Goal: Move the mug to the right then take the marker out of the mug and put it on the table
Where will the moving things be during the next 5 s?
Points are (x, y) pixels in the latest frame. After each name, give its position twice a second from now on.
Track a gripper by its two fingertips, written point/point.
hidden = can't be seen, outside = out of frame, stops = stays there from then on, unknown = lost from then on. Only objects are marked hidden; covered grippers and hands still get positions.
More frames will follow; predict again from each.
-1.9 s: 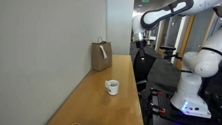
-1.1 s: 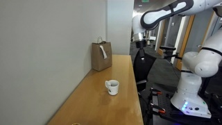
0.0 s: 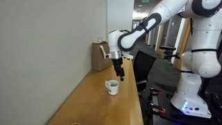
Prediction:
white mug: (113, 87) (113, 87) (113, 87) (113, 87) (114, 80) (114, 74) (110, 74) (109, 75) stops
gripper: (118, 76)/(122, 80) (115, 83)/(121, 87) (114, 85)/(121, 89) (116, 89)/(119, 91) (115, 83)/(116, 84) (115, 76)/(115, 77) (110, 77)/(110, 78) (108, 77)/(108, 79) (107, 76)/(106, 81) (107, 75)/(106, 81) (107, 74)/(107, 79)

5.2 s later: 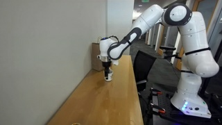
gripper: (108, 74)/(107, 79) (109, 71)/(108, 77) (110, 67)/(108, 72) (112, 64)/(107, 67) (112, 65)/(105, 66) (113, 69)/(107, 70) (112, 71)/(107, 72) (111, 71)/(107, 71) (110, 72)/(105, 73) (110, 72)/(105, 73) (109, 74)/(105, 74)

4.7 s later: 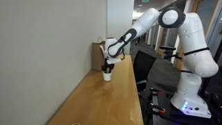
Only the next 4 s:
black and white marker: (108, 73) (109, 71) (109, 68) (110, 66) (117, 75) (120, 83) (121, 86) stops
gripper: (110, 73)/(105, 74) (108, 74)/(106, 74) (106, 71)/(104, 72) (110, 65)/(109, 66) (115, 74)/(115, 75) (121, 83)/(121, 84) (119, 84)/(120, 87) (116, 74)/(118, 78) (120, 64)/(123, 68)

